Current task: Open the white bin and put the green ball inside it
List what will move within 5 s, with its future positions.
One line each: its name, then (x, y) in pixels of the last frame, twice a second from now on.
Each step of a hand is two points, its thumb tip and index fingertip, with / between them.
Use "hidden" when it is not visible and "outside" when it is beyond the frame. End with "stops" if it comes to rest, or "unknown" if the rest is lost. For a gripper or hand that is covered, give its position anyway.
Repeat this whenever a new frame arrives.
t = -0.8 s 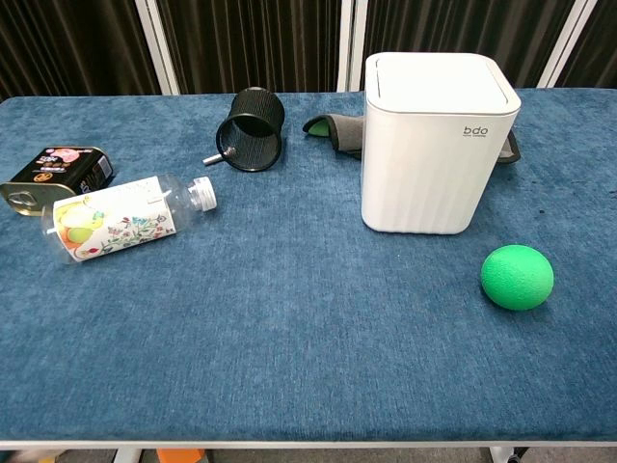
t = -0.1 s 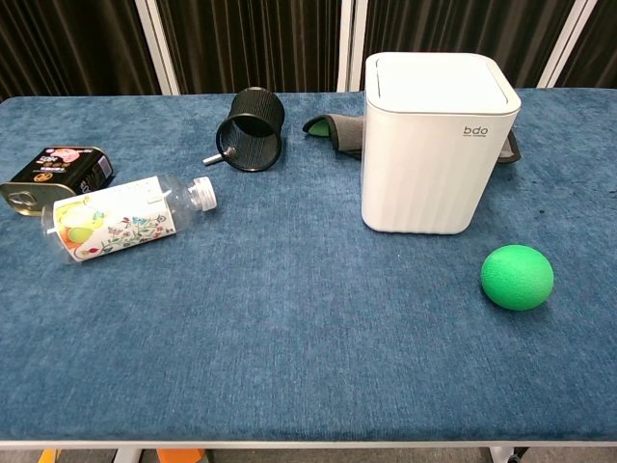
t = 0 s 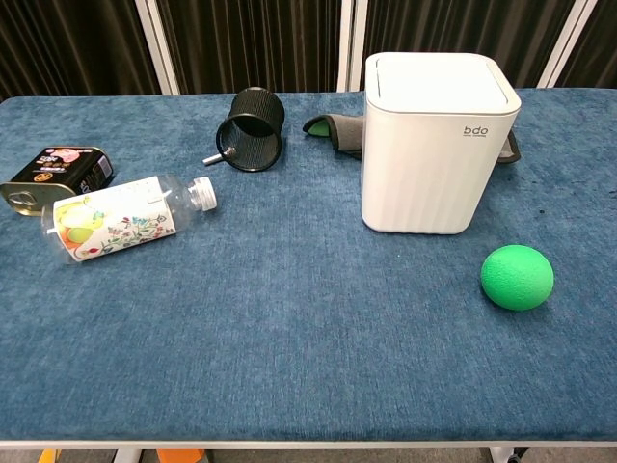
white bin with hinged lid: (437, 140) (437, 140) (436, 140) (435, 121) (434, 116) stops
green ball: (517, 277) (517, 277) (517, 277) (517, 277) (517, 277) (519, 279) (530, 262) (566, 139) (566, 0) hidden hidden
black and white robot hand: outside (513, 147)/(464, 47) (481, 172)/(440, 85) (556, 137)/(561, 19) (609, 253)/(564, 147) (573, 302)/(519, 225) (537, 301)/(489, 245) (564, 179)/(520, 119) (527, 50)/(491, 0) (479, 75)/(448, 0) outside

